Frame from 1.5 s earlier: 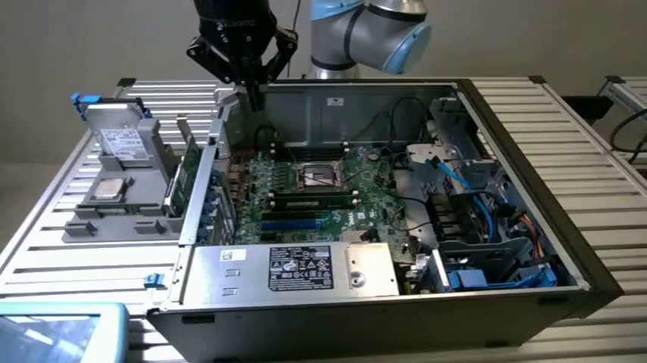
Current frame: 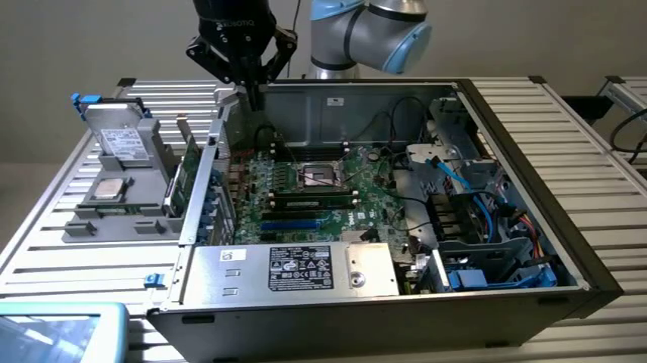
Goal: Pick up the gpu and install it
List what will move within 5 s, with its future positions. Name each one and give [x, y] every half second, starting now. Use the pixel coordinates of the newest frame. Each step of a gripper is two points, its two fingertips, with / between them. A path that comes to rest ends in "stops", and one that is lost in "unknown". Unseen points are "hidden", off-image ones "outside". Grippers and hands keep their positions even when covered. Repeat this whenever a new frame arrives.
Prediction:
gripper: [258, 105]/[257, 105] [247, 105]/[246, 105] [233, 105]/[232, 106] [216, 106]/[215, 106] [199, 107]/[198, 107] [182, 108]/[181, 108] [166, 110]/[164, 110] [158, 113]/[157, 113] [153, 117]/[151, 118] [154, 121]/[152, 122] [155, 124]/[154, 124]

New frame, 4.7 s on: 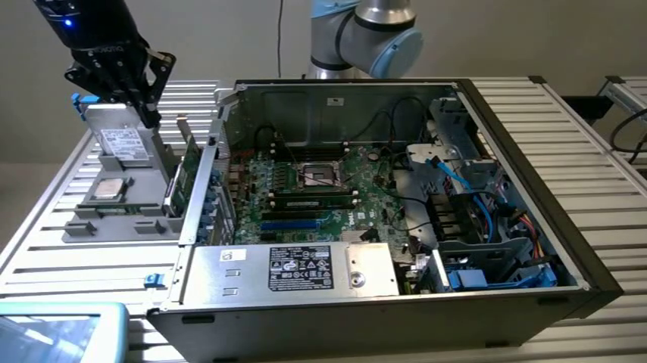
gripper: [154, 122]/[153, 122] [156, 126]/[155, 126] [155, 131]/[154, 131] [155, 133]/[154, 133] [155, 134]/[154, 134] [156, 134]/[154, 134] [160, 134]/[150, 135] [167, 135]/[144, 136] [170, 139]/[147, 141] [171, 144]/[149, 145] [173, 148]/[150, 149]

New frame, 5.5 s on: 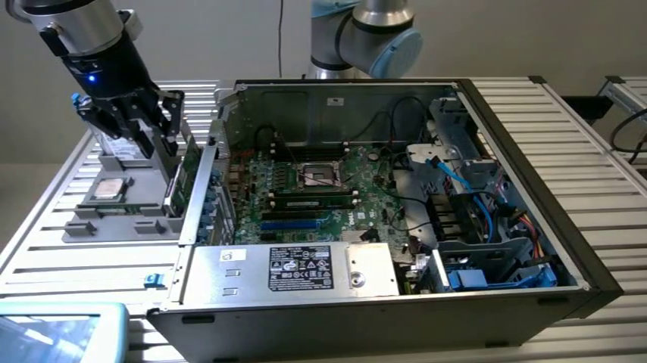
gripper: [173, 150]/[151, 152] [173, 151]/[151, 153] [173, 151]/[151, 153] [173, 151]/[151, 153] [174, 153]/[152, 154] [176, 156]/[154, 158] [178, 159]/[156, 161] [179, 162]/[158, 164] [181, 166]/[160, 168] [182, 170]/[162, 172] [183, 171]/[162, 172]

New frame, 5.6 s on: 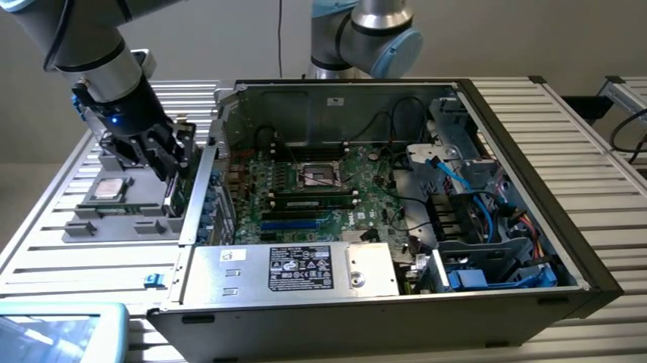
gripper: [185, 173]/[165, 175] [188, 173]/[167, 175] [189, 175]/[169, 176] [191, 177]/[171, 179] [193, 178]/[173, 180] [194, 180]/[174, 181] [194, 181]/[175, 182] [195, 181]/[175, 183] stops

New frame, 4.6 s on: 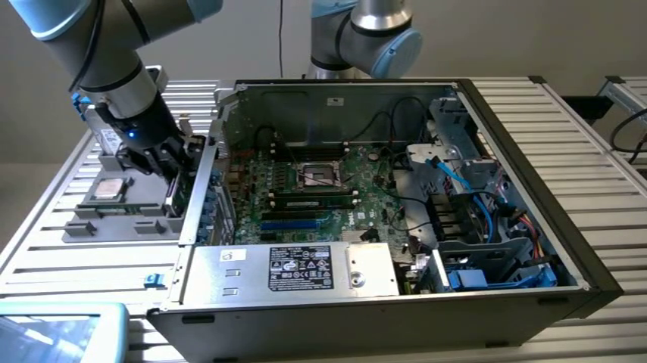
green graphics card: [184, 176] [185, 176] [185, 173] [182, 166] [179, 159] [176, 152] [173, 144] [168, 134] [163, 123] [158, 114] [157, 104]
gripper: [195, 182]/[176, 183] [191, 182]/[180, 183] [191, 182]/[180, 183] [190, 177]/[179, 178] [186, 168]/[175, 168] [182, 158]/[171, 159] [178, 147]/[166, 148] [173, 137]/[161, 138] [168, 127]/[155, 128] [163, 117]/[150, 118] [160, 104]/[146, 105]

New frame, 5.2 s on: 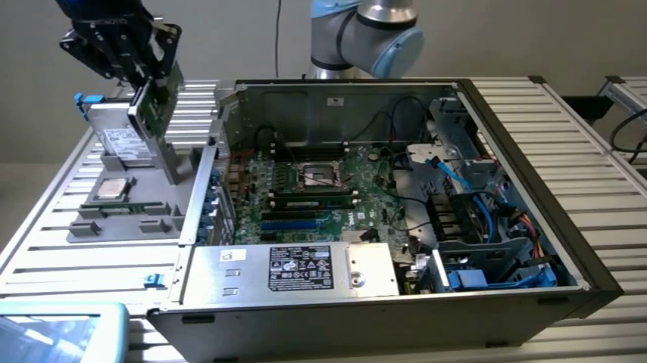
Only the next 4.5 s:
green graphics card: [158, 100] [164, 90] [174, 85] [185, 82] [201, 82] [218, 82] [234, 83] [250, 85] [263, 89] [275, 96]
gripper: [162, 99]/[148, 99] [170, 86]/[155, 86] [176, 81]/[161, 81] [190, 78]/[175, 78] [208, 77]/[193, 77] [225, 77]/[210, 77] [241, 78]/[226, 78] [257, 79]/[242, 79] [272, 82]/[258, 82] [284, 86]/[269, 86]

